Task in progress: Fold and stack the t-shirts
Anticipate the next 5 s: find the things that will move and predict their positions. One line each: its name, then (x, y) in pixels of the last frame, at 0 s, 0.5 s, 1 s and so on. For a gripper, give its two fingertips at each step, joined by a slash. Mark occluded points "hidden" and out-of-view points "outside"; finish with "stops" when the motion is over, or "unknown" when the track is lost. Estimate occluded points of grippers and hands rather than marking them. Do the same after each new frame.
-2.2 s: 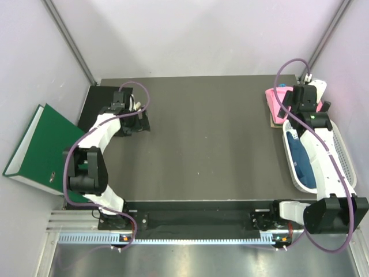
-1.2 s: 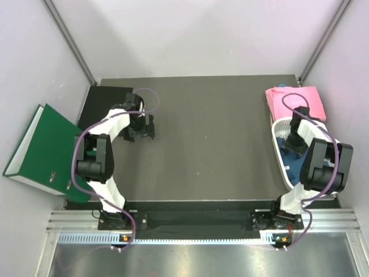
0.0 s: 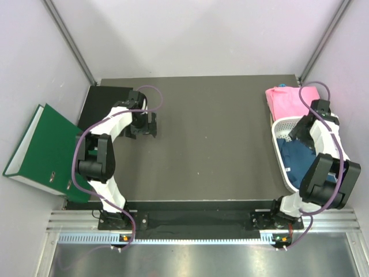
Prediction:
blue t-shirt: (305, 163) (305, 163) (305, 162) (288, 141) (233, 113) (212, 137) (210, 143) stops
white perforated basket: (310, 156) (310, 156) (310, 156) (310, 156) (310, 156) (310, 156) (310, 156) (312, 156) (318, 156) stops
robot's left gripper: (136, 138)/(154, 137) (136, 138)/(154, 137) (135, 137)/(153, 136) (135, 136)/(153, 135) (133, 133)/(152, 132) (132, 133)/(151, 132) (134, 133)/(153, 132) (136, 133)/(155, 132) (142, 133)/(160, 132) (168, 142)/(185, 146) (167, 140)/(184, 144)
robot's right gripper: (296, 141)/(314, 153) (288, 155)/(304, 166) (297, 160)/(298, 161) (321, 119)/(322, 120) (236, 106)/(237, 106) (208, 128)/(228, 126) (254, 157)/(254, 157) (275, 163)/(275, 163) (260, 157)/(268, 159) (224, 144)/(238, 144) (210, 159)/(222, 157)

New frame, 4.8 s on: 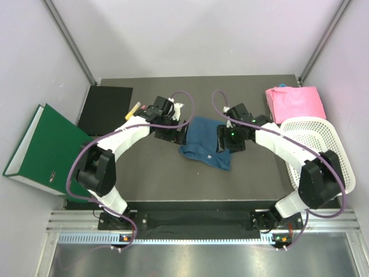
blue t-shirt: (210, 143) (210, 143) (210, 143) (210, 143) (209, 143) (217, 133) (269, 119) (288, 113) (277, 117) (272, 126) (257, 126)
robot's left gripper: (169, 140)/(186, 145) (159, 131)/(177, 135) (138, 119)/(158, 120) (139, 120)/(159, 121) (137, 120)/(157, 121) (117, 124)/(137, 119) (120, 125)/(139, 120) (122, 126)/(141, 121) (121, 129)/(140, 124) (123, 130)/(142, 126) (117, 124)/(136, 119)
robot's right gripper: (217, 152)/(229, 152) (209, 157)/(211, 157) (207, 152)/(212, 150) (208, 153)/(214, 151) (211, 156)/(211, 156) (204, 104)/(204, 104) (302, 68)/(303, 68) (258, 56)/(258, 56) (239, 39)/(240, 39) (319, 48)/(319, 48) (272, 40)/(273, 40)

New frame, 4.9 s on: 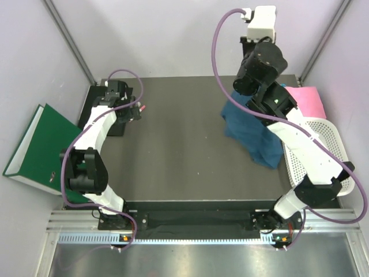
blue t-shirt: (256, 126) (265, 124) (203, 129) (184, 135) (184, 137) (184, 137) (182, 135) (174, 135) (172, 134) (173, 133) (186, 131)
robot's left gripper: (117, 124)/(136, 119) (116, 124)/(135, 120) (110, 122)/(129, 117) (112, 124)/(131, 118) (139, 143)/(157, 140) (145, 150)/(159, 149) (142, 138)/(142, 138) (138, 132)/(138, 132) (138, 133)/(138, 133) (138, 133)/(138, 133) (134, 129)/(134, 129)
robot's right gripper: (269, 41)/(270, 41) (306, 38)/(306, 38) (173, 69)/(173, 69) (155, 111)/(175, 99) (234, 119)/(255, 120) (234, 139)/(248, 140) (247, 127)/(247, 127) (239, 133)/(253, 135) (225, 143)/(237, 144) (231, 142)/(232, 142) (257, 117)/(257, 117)

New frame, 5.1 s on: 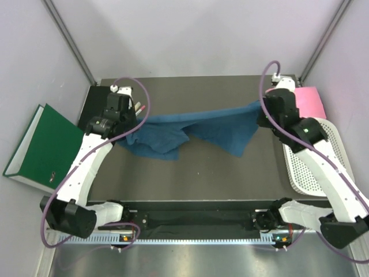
blue t-shirt: (191, 130) (194, 125) (199, 120) (202, 119) (202, 119) (202, 119) (205, 111) (204, 96) (198, 98) (197, 130) (190, 152)
robot's left gripper: (133, 126)/(133, 126) (144, 108)/(144, 108) (132, 98)/(150, 95) (150, 124)/(164, 117) (165, 129)/(176, 121) (181, 121)/(181, 121) (153, 79)/(153, 79) (139, 60)/(139, 60) (93, 42)/(93, 42) (73, 48)/(73, 48) (135, 89)/(135, 89)
robot's right gripper: (262, 113)/(262, 113) (253, 107)/(253, 108) (245, 83)/(246, 83) (253, 86)/(253, 86) (251, 86)/(251, 86) (251, 86)/(252, 86) (257, 78)/(257, 78) (273, 58)/(274, 58) (301, 73)/(301, 73) (304, 95)/(304, 95) (261, 107)/(261, 107)

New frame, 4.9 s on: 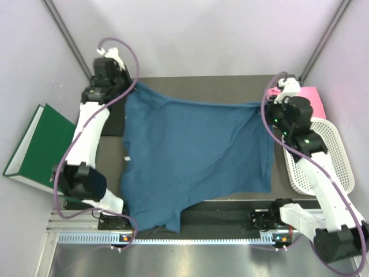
blue t-shirt: (190, 153) (191, 150) (191, 141) stops
robot's left gripper: (134, 85)/(134, 85) (142, 92)/(142, 92) (146, 79)/(146, 79) (146, 79)/(146, 79) (147, 84)/(147, 84) (147, 88)/(147, 88) (148, 90)/(148, 90) (148, 90)/(148, 90) (147, 90)/(147, 90) (145, 92)/(145, 92) (148, 107)/(148, 107)
robot's right gripper: (262, 107)/(263, 107) (242, 107)/(243, 107) (234, 92)/(239, 91) (233, 92)/(242, 93) (235, 86)/(243, 87) (233, 87)/(241, 88) (232, 87)/(239, 87) (230, 91)/(237, 91) (236, 90)/(237, 90) (247, 82)/(248, 82) (254, 102)/(254, 102)

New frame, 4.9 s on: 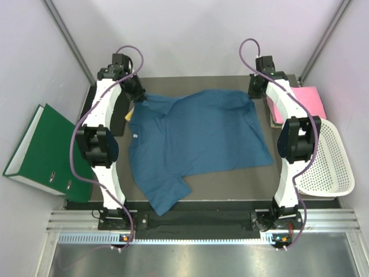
blue t-shirt: (193, 139) (193, 147) stops
robot's left gripper: (148, 100)/(148, 100) (140, 117)/(140, 117) (145, 131)/(145, 131) (136, 161)/(150, 147) (128, 142)/(143, 131) (130, 129)/(142, 121) (139, 123)/(139, 123) (132, 112)/(140, 107) (134, 127)/(142, 122) (137, 122)/(139, 121) (137, 109)/(137, 109)
robot's right gripper: (251, 97)/(251, 97) (263, 110)/(263, 110) (263, 120)/(266, 120) (256, 115)/(274, 113) (248, 104)/(264, 104) (246, 114)/(260, 115) (251, 115)/(251, 115) stops

